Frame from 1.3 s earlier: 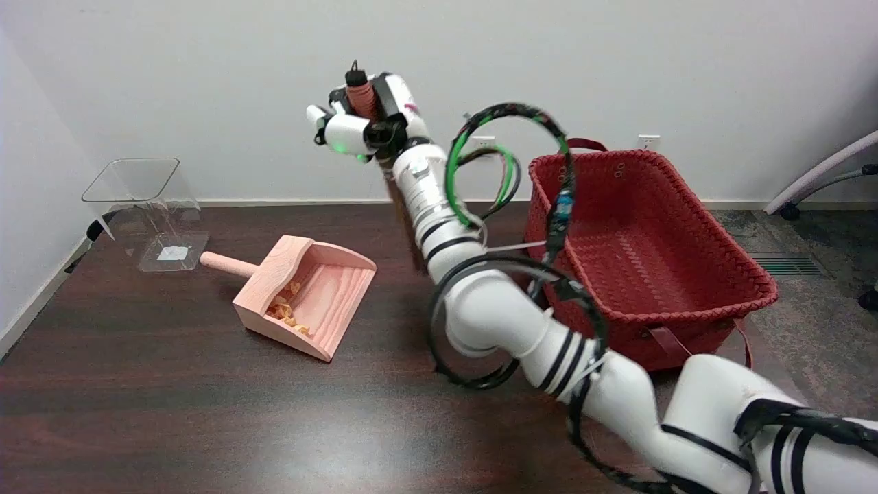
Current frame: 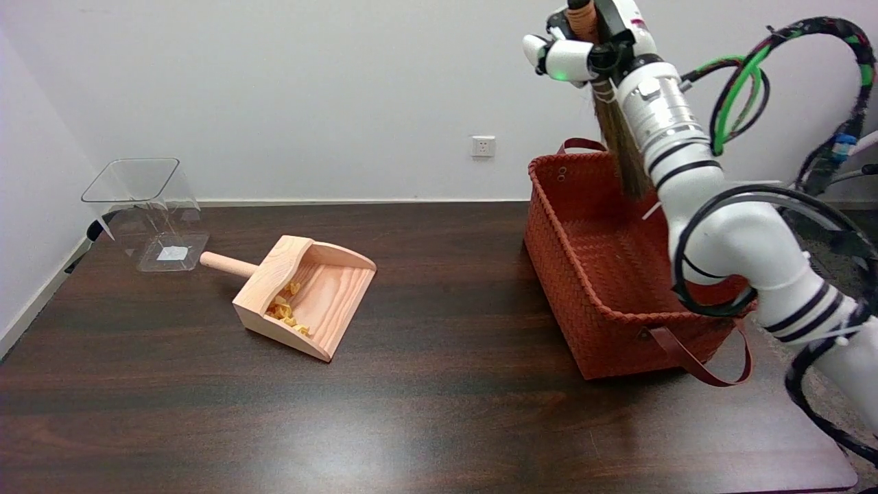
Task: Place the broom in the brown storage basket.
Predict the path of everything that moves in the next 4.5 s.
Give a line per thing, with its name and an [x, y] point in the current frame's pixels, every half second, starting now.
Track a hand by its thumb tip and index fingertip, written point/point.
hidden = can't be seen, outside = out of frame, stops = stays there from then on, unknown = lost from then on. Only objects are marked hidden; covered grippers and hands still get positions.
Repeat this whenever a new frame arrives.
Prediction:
small straw broom: [608, 95] [608, 143] [603, 188] [577, 212] [574, 217] [571, 220] [567, 223] stops
white robot hand: [528, 43]/[553, 22] [533, 91]/[555, 72] [531, 136]/[552, 118] [507, 160]/[529, 143] [507, 165]/[527, 149] [517, 166]/[539, 144] [542, 161]/[575, 123] [568, 156]/[610, 102] [612, 138]/[666, 76] [683, 99]/[752, 44]

